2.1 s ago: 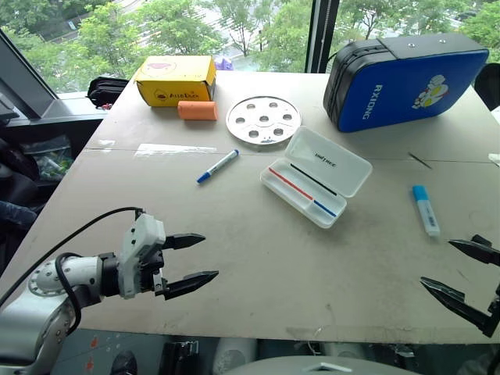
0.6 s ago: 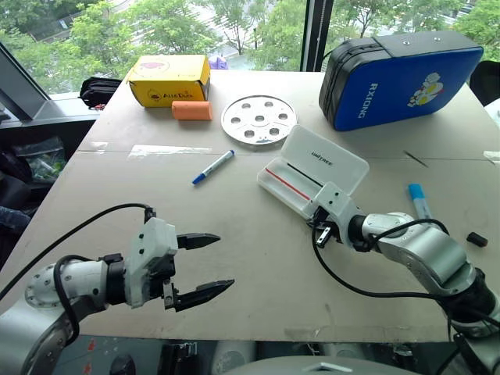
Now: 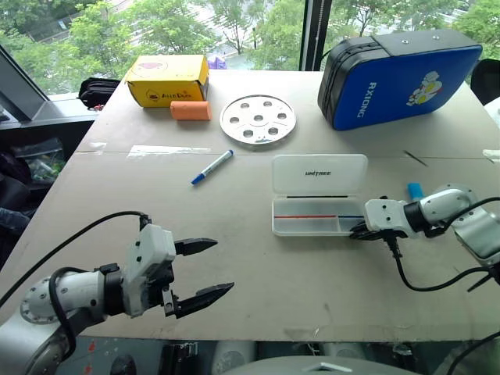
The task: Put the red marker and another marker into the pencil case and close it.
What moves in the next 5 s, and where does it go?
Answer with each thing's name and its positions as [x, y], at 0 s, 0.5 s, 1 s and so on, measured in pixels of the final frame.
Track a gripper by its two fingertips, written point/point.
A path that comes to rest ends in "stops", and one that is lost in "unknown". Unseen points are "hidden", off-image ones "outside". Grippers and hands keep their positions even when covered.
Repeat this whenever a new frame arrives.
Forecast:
white marker with dark blue cap: [215, 166] [215, 166] [215, 166] [216, 168] [218, 170] [268, 198] [315, 198] [312, 204] stops
light blue highlighter: [425, 210] [425, 210] [425, 210] [425, 210] [425, 210] [425, 210] [425, 210] [425, 210] [428, 210] [392, 209] [323, 212]
left gripper: [218, 242]/[234, 284] [216, 232]/[234, 273] [201, 196]/[225, 221] [195, 172]/[216, 183] [210, 173]/[217, 178] [255, 197]/[260, 204] [303, 195]/[309, 206] [297, 196]/[306, 228] [274, 219]/[280, 262] [265, 225]/[272, 273] [238, 237]/[246, 283]
right gripper: [351, 229]/[349, 236] [349, 227]/[348, 234] [348, 198]/[340, 221] [351, 182]/[335, 214] [362, 198]/[341, 229] [379, 220]/[360, 251] [395, 226]/[374, 256] [414, 221]/[392, 242] [427, 206]/[417, 210] [390, 203]/[385, 213] [319, 202]/[319, 221]

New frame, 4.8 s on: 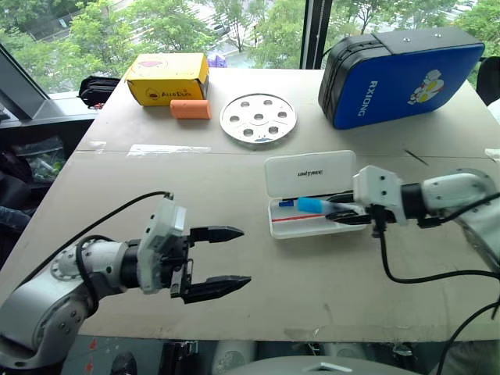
translucent white pencil case: [317, 195] [317, 195] [317, 195] [317, 195] [317, 195] [317, 195] [317, 195] [317, 195] [317, 195] [315, 203] [319, 223]
white marker with dark blue cap: [312, 204] [312, 204] [312, 204] [312, 204] [312, 204] [312, 204] [312, 204] [312, 204] [312, 204] [311, 216] hidden
light blue highlighter: [330, 207] [312, 220] [306, 225] [306, 225] [306, 225] [306, 225] [306, 225] [306, 225] [306, 225] [307, 236] hidden
small black eraser: hidden hidden hidden [478, 240] [478, 240] [447, 234] [397, 227] [348, 220] [344, 221] [348, 227] hidden
left gripper: [245, 233]/[252, 278] [228, 243]/[237, 290] [228, 244]/[237, 292] [265, 239]/[269, 292] [275, 239]/[279, 293] [271, 238]/[276, 292] [261, 239]/[268, 292] [252, 241]/[259, 291] [248, 230]/[260, 279] stops
right gripper: [327, 199]/[325, 217] [309, 206]/[310, 228] [315, 195]/[313, 228] [449, 222]/[437, 231] [473, 233]/[466, 241] [441, 227]/[437, 237] [393, 218]/[389, 230] [345, 209]/[342, 223] [351, 140]/[350, 149] [326, 148]/[323, 152] [329, 208]/[328, 214]

